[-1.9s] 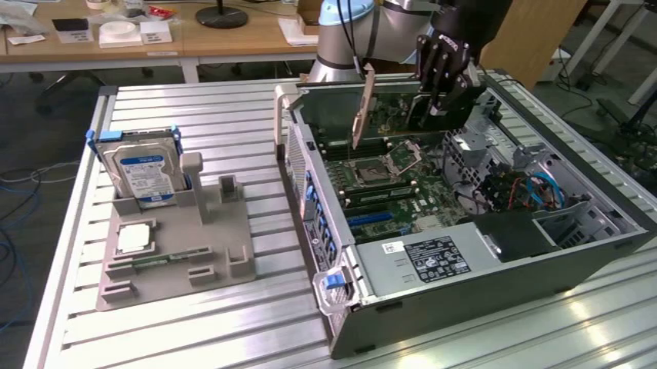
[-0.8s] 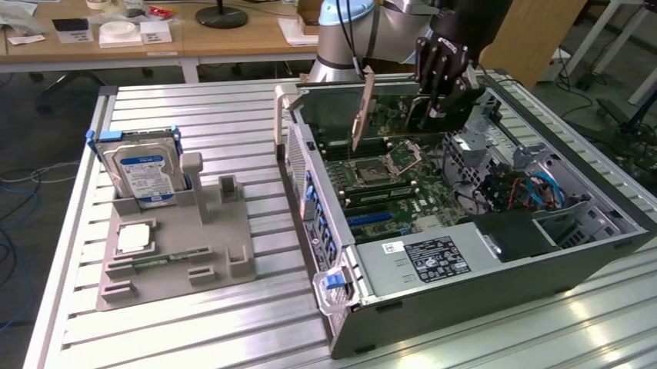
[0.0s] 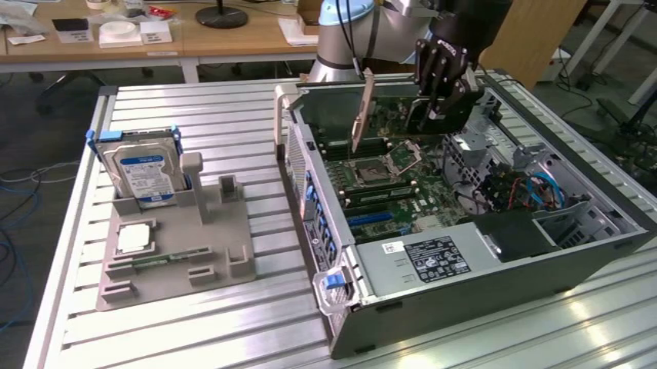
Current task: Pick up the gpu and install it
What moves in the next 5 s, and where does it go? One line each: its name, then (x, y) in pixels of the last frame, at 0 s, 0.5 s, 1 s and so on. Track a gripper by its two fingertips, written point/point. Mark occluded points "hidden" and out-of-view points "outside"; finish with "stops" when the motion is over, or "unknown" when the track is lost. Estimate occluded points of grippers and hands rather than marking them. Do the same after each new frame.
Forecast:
graphics card: (415, 111) (414, 112) (414, 113) (414, 113) (414, 114) (414, 116) (413, 117) (413, 119) stops

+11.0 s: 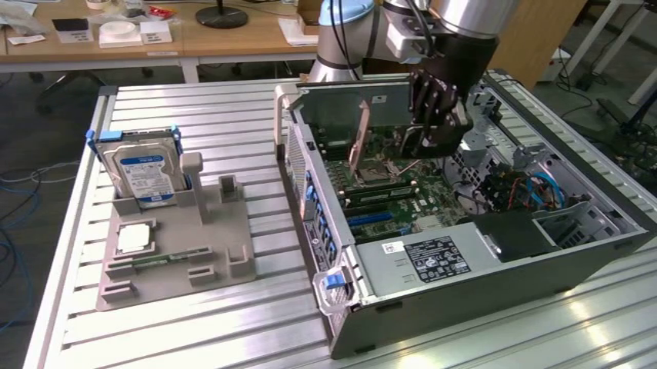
graphics card: (408, 138) (408, 139) (408, 140) (408, 141) (407, 142) (407, 144) (407, 146) (407, 148) (406, 153) (406, 161) (402, 163)
gripper: (414, 147)/(418, 155) (413, 148)/(418, 156) (413, 148)/(418, 157) (413, 149)/(418, 157) (413, 150)/(418, 158) (413, 151)/(417, 159) (412, 153)/(417, 161) (412, 155)/(417, 163) (413, 160)/(418, 168) (411, 166)/(417, 174) (409, 169)/(415, 177)

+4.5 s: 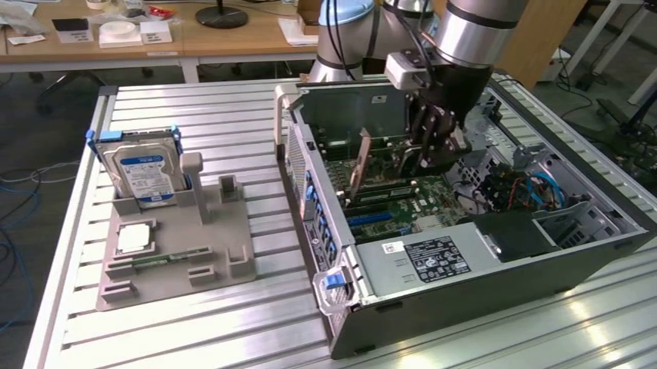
graphics card: (406, 161) (402, 163) (399, 165) (396, 167) (393, 168) (386, 171) (385, 176) (381, 179) (378, 182) (376, 185) (375, 188)
gripper: (411, 166)/(417, 174) (409, 169)/(415, 177) (408, 170)/(413, 178) (407, 170)/(412, 178) (406, 173)/(410, 181) (396, 177)/(400, 185) (393, 181)/(398, 189) (389, 184)/(393, 193) (387, 188)/(391, 196) (386, 191)/(390, 199) (384, 193)/(388, 202)

